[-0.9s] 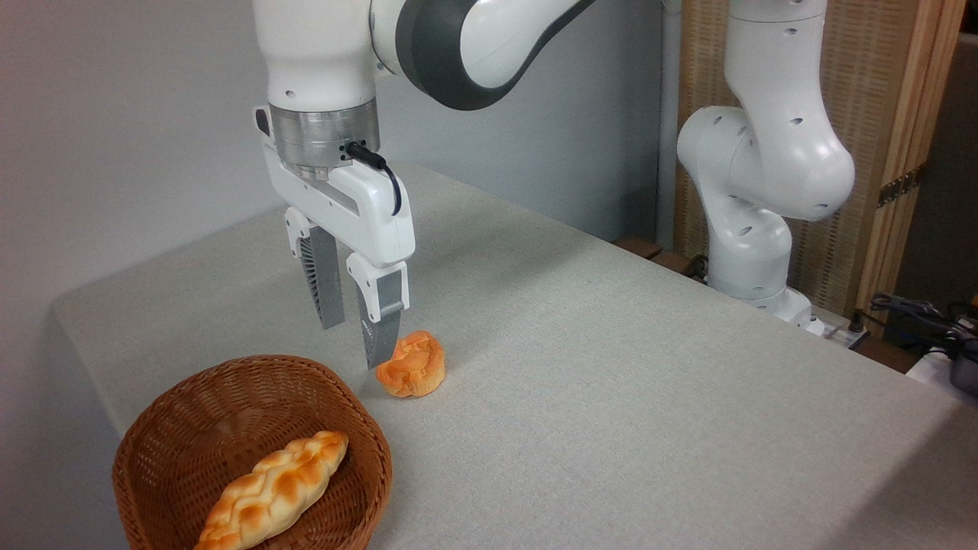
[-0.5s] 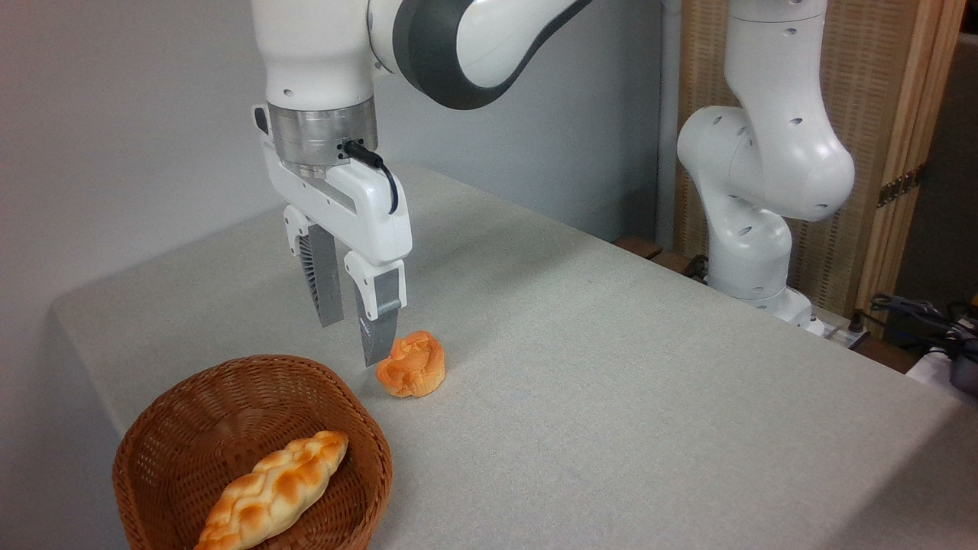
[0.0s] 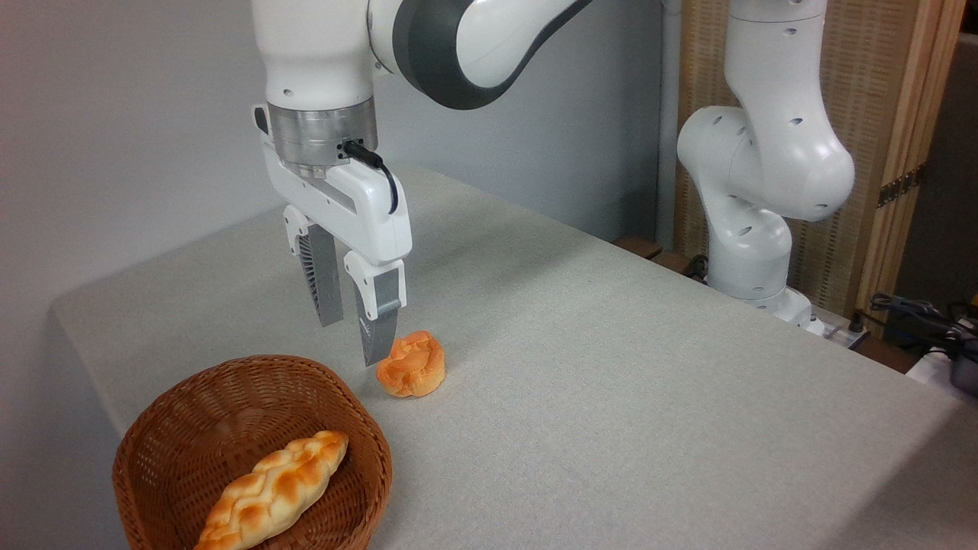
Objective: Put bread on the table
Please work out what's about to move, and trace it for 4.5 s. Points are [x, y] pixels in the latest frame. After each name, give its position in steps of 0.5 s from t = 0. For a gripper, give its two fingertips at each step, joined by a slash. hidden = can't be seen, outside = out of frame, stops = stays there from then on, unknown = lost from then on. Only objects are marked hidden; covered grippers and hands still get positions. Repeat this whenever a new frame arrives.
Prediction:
long braided bread: [272, 493] [272, 493] [272, 493] [272, 494] [272, 495] [272, 497] [264, 493] [238, 454] [357, 378] [429, 350]
robot gripper: [332, 322]/[376, 362] [316, 325]/[362, 365] [281, 383]/[327, 426] [253, 433]/[299, 478] [256, 453]/[297, 491] [260, 472]/[295, 504] [257, 471]/[283, 495] [237, 422]/[263, 446] [347, 347]/[376, 370] [414, 321]/[447, 343]

